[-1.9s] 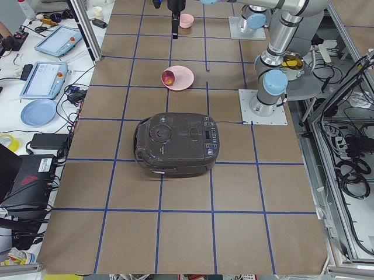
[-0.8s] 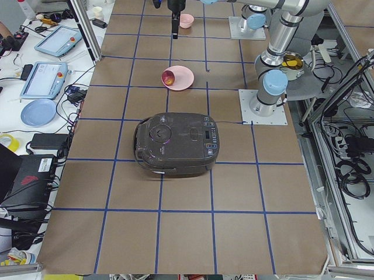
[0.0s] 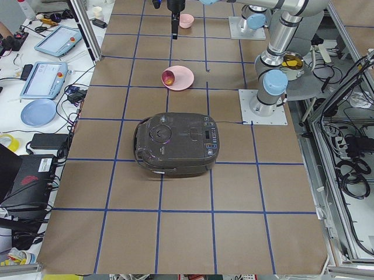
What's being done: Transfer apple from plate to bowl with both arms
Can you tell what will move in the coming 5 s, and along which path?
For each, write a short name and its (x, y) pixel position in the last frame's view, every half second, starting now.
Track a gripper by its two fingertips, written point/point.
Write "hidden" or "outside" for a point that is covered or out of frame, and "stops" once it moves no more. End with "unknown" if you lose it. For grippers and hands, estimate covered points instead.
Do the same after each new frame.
robot's left gripper: (175, 40)/(176, 28) (175, 40)/(176, 28) (175, 40)/(176, 28) (175, 40)/(176, 28) (174, 41)/(175, 29) (171, 45)/(172, 33) (169, 61)/(169, 50) (171, 70)/(168, 59) (171, 75)/(167, 64) (169, 79)/(165, 69) (169, 81)/(165, 71)
robot's right gripper: outside outside outside outside outside outside (179, 8)/(179, 2) (182, 18)/(182, 12) (186, 23)/(186, 18) (187, 22)/(187, 20) (186, 20)/(186, 20)

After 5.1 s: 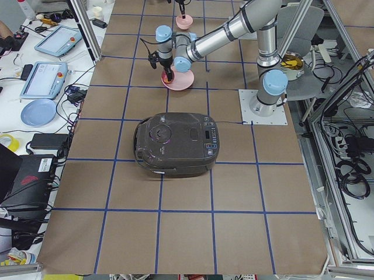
red apple: (168, 77) (169, 76) (170, 72) (170, 64) (171, 57) (173, 48) (178, 39) (182, 33) (183, 36) (185, 38) (184, 40)
small pink bowl: (184, 22) hidden hidden hidden hidden (185, 43) stops
robot's left gripper: (170, 81)/(166, 71) (171, 81)/(168, 73) (171, 80)/(169, 71) (171, 72)/(170, 63) (170, 60)/(170, 52) (173, 54)/(173, 45) (178, 41)/(178, 32) (182, 38)/(182, 29) (184, 40)/(184, 32) (185, 42)/(185, 35) (184, 44)/(184, 36)
robot's right gripper: (185, 20)/(185, 20) (184, 29)/(184, 28) (185, 36)/(185, 36) (187, 40)/(187, 40) (187, 40)/(187, 39) (182, 31)/(183, 25) (175, 11)/(177, 3) outside outside outside outside

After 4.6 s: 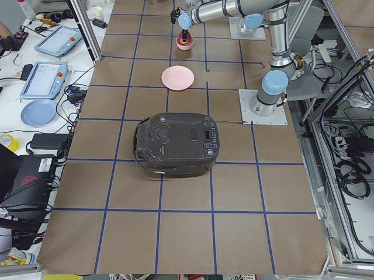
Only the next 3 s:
robot's left gripper: (184, 43)/(185, 35) (184, 44)/(184, 36) (183, 43)/(184, 33) (173, 41)/(175, 31) (169, 44)/(170, 34) (174, 43)/(173, 32) (176, 42)/(175, 30)

